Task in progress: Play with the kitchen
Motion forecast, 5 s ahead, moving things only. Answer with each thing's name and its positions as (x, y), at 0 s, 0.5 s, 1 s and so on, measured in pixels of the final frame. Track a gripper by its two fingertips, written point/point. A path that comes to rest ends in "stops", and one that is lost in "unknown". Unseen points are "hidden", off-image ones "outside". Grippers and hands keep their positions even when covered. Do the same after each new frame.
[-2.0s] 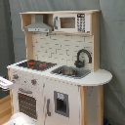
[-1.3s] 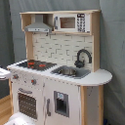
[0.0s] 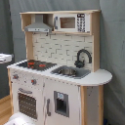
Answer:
gripper: (5, 54)/(12, 55) (12, 48)/(19, 49) (22, 45)/(29, 45) (29, 41)/(36, 42) (35, 39)/(43, 39) (41, 36)/(48, 37) (44, 33)/(52, 34) (48, 31)/(56, 32) (51, 32)/(59, 33) (51, 29)/(59, 30) (52, 28)/(61, 28)

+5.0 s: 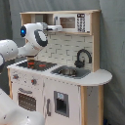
white toy microwave door: (72, 23) (72, 23) (71, 23) (70, 23) stops
gripper: (52, 28)/(61, 28) (56, 28)/(56, 28) (56, 29)/(56, 29) (54, 29)/(54, 29) (53, 30)/(53, 30) (52, 30)/(52, 30) (52, 30)/(52, 30) (51, 31)/(51, 31) (49, 31)/(49, 31) (42, 31)/(52, 31) (31, 26)/(42, 26)

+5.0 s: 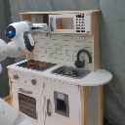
gripper: (31, 26)/(42, 26) (29, 23)/(40, 24) (28, 21)/(40, 24) (28, 20)/(39, 23) (28, 19)/(39, 23) (28, 19)/(38, 24) (28, 20)/(38, 26) (28, 21)/(38, 27) (28, 21)/(38, 28) (28, 21)/(38, 28) (29, 20)/(38, 28)

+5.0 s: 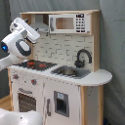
gripper: (29, 20)/(38, 28) (28, 19)/(37, 27) (28, 17)/(36, 26) (28, 16)/(36, 26) (30, 16)/(36, 26) (33, 18)/(38, 29) (36, 20)/(40, 31) (38, 21)/(41, 32) (39, 21)/(41, 33) (41, 21)/(43, 33) (41, 20)/(43, 32)

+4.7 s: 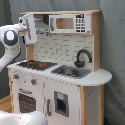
gripper: (41, 21)/(43, 33) (41, 20)/(43, 32) (42, 19)/(45, 31) (45, 19)/(47, 30) (46, 18)/(49, 30) (50, 22)/(51, 27) (54, 25)/(54, 25) (54, 25)/(54, 25) (53, 26)/(53, 26) (53, 25)/(53, 25) (53, 24)/(53, 24)

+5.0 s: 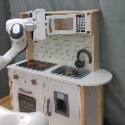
gripper: (53, 24)/(53, 24) (52, 26)/(52, 26) (53, 26)/(53, 26) (53, 27)/(53, 27) (53, 28)/(53, 28) (51, 22)/(52, 35) (42, 23)/(44, 35) (41, 28)/(42, 40) (43, 34)/(42, 46) (48, 40)/(45, 51) (51, 46)/(46, 57)

